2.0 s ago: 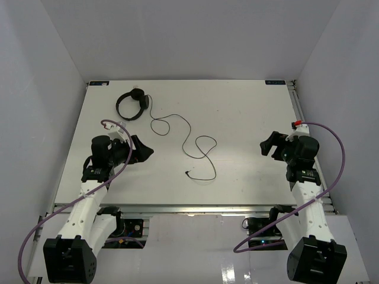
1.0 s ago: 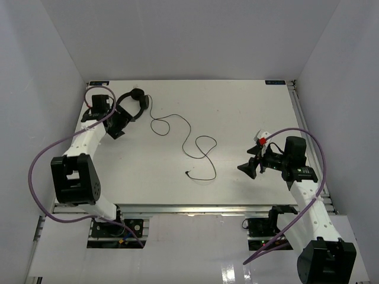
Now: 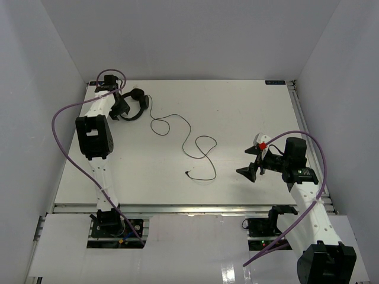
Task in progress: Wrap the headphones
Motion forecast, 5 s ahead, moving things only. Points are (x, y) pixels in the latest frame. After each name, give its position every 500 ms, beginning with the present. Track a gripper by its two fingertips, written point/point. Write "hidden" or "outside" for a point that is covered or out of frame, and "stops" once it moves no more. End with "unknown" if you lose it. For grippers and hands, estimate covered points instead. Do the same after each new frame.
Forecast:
black headphones: (133, 104) (133, 104) (134, 105) (138, 114) (149, 126) (156, 129) (158, 126) (154, 119) (148, 110) (142, 98) (144, 98)
thin black headphone cable: (185, 139) (185, 139) (185, 139) (187, 144) (193, 147) (196, 150) (197, 151) (198, 158) (195, 157) (195, 151) (198, 148)
robot's left gripper: (117, 119)/(126, 114) (118, 118)/(123, 115) (120, 116)/(120, 116) (122, 126)/(122, 126) (129, 133)/(130, 133) (140, 138)/(140, 138) (142, 136)/(143, 136) (138, 126)/(138, 126) (134, 121)/(134, 121) (129, 112)/(130, 112) (129, 112)/(130, 112)
robot's right gripper: (236, 169)/(244, 152) (236, 170)/(244, 152) (236, 170)/(244, 152) (234, 174)/(240, 157) (220, 157)/(224, 139) (200, 148)/(198, 128) (184, 156)/(179, 135) (178, 146)/(177, 141) (182, 150)/(182, 149) (193, 149)/(193, 149) (215, 135)/(215, 134)

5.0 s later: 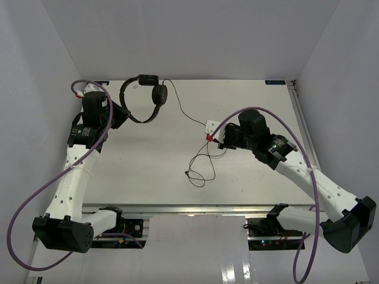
black headphones: (144, 98) (170, 119) (186, 137) (182, 144) (184, 153) (187, 158) (189, 160) (191, 161) (193, 155) (193, 134) (193, 125)
thin black headphone cable: (198, 148) (202, 157) (205, 165) (211, 161) (206, 157) (206, 153) stops
robot's left gripper: (128, 112)/(129, 112) (153, 118)/(153, 117) (168, 135)/(168, 135) (161, 141)/(161, 141) (166, 148)/(167, 148) (169, 154)/(169, 154) (172, 157)/(173, 158) (174, 157)/(174, 157) (176, 153)/(176, 153) (173, 133)/(174, 133) (172, 127)/(172, 127)
robot's right gripper: (215, 136)/(215, 136) (210, 133)/(210, 133) (205, 124)/(205, 124) (212, 123)/(212, 123) (201, 123)/(201, 123) (205, 121)/(205, 121) (201, 122)/(201, 122) (207, 121)/(207, 121) (201, 135)/(201, 135) (190, 139)/(190, 137) (182, 139)/(181, 133)

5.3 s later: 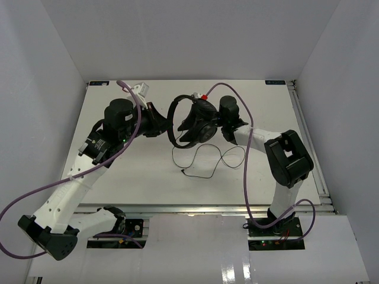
black headphones: (192, 121) (191, 116) (182, 108) (170, 104) (170, 107) (168, 108) (159, 101) (154, 99) (158, 108) (172, 135) (177, 143)
thin black headphone cable: (208, 152) (207, 150) (205, 143) (202, 140) (202, 141) (202, 141) (201, 138) (200, 137) (200, 141) (208, 153) (211, 155)
robot's left gripper: (172, 123)/(172, 123) (170, 118)/(170, 118) (160, 111)/(161, 111) (149, 111)/(149, 111) (150, 114)/(150, 114) (148, 117)/(148, 116) (141, 114)/(142, 113) (135, 107)/(136, 106) (140, 119)/(140, 118) (151, 138)/(151, 138) (157, 144)/(157, 144)
robot's right gripper: (179, 140)/(177, 130) (170, 142)/(168, 132) (161, 151)/(159, 145) (163, 155)/(161, 148) (164, 154)/(162, 146) (169, 148)/(167, 143) (172, 145)/(172, 145) (177, 160)/(177, 160) (196, 145)/(196, 145) (200, 131)/(200, 130) (198, 125)/(198, 124)

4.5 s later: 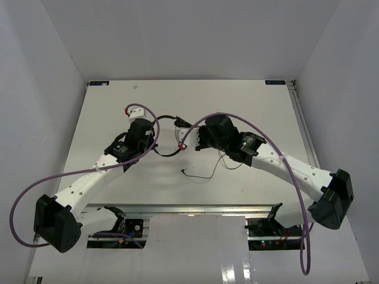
black headphones: (172, 135) (177, 143) (180, 148) (183, 149) (182, 147) (181, 143) (182, 135) (182, 121) (177, 114) (175, 101) (172, 91)
thin black headphone cable: (208, 153) (211, 155) (212, 155) (213, 154) (213, 154) (213, 153) (212, 149) (210, 144) (207, 140) (201, 131) (195, 123)
robot's left gripper: (151, 139)/(151, 138) (157, 144)/(157, 144) (160, 146)/(160, 146) (163, 147)/(163, 147) (162, 143)/(163, 143) (161, 143)/(161, 143) (160, 133)/(160, 133) (159, 124)/(160, 123) (156, 119)/(157, 119) (157, 110)/(158, 110) (156, 102)/(156, 102)
robot's right gripper: (200, 131)/(200, 130) (198, 125)/(198, 124) (194, 127)/(194, 126) (194, 130)/(194, 129) (191, 140)/(191, 139) (189, 136)/(189, 136) (186, 143)/(185, 141) (182, 146)/(181, 142) (184, 152)/(182, 147) (184, 154)/(183, 149) (188, 154)/(188, 152)

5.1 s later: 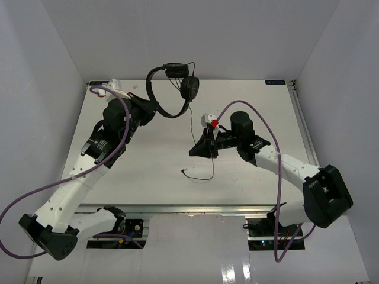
black headphones: (172, 90) (174, 86) (177, 113) (180, 136) (185, 141) (188, 143) (186, 142) (185, 134) (189, 124) (188, 113) (184, 100)
thin black headphone cable: (194, 122) (195, 121) (197, 137) (200, 152) (200, 154) (201, 153) (201, 152) (200, 148) (201, 140) (202, 132) (200, 125)
robot's left gripper: (156, 102)/(157, 102) (155, 94)/(156, 94) (152, 121)/(153, 121) (160, 135)/(160, 135) (167, 141)/(167, 141) (169, 140)/(169, 140) (167, 138)/(167, 138) (165, 132)/(166, 133) (167, 124)/(168, 124) (170, 113)/(170, 113) (163, 105)/(163, 105)
robot's right gripper: (188, 154)/(188, 153) (190, 152)/(190, 152) (202, 129)/(202, 129) (205, 121)/(205, 121) (202, 121)/(202, 120) (198, 125)/(198, 124) (197, 129)/(198, 127) (194, 135)/(194, 134) (190, 137)/(189, 133) (188, 136)/(187, 131) (192, 147)/(191, 144)

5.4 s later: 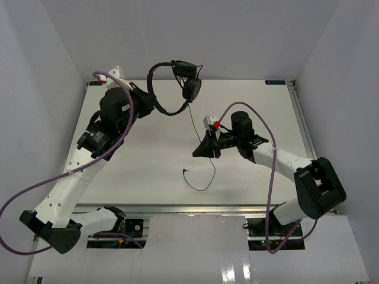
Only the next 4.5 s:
black headphones: (174, 88) (171, 104) (175, 128) (181, 145) (184, 149) (187, 151) (191, 145) (190, 133) (187, 119) (187, 112)
thin black headphone cable: (195, 121) (198, 129) (196, 134) (201, 143) (202, 146) (203, 148) (204, 147) (200, 135) (196, 121) (195, 113)
robot's left gripper: (153, 96)/(154, 95) (147, 107)/(147, 107) (155, 136)/(155, 136) (162, 146)/(162, 146) (166, 147)/(167, 147) (168, 149)/(169, 149) (172, 141)/(173, 141) (175, 132)/(175, 132) (166, 120)/(167, 120) (167, 114)/(167, 114)
robot's right gripper: (192, 155)/(192, 154) (199, 150)/(199, 150) (207, 123)/(207, 123) (204, 124)/(204, 123) (201, 126)/(201, 126) (198, 130)/(198, 129) (196, 133)/(196, 132) (190, 142)/(190, 139) (192, 149)/(192, 149) (193, 148)/(194, 135)

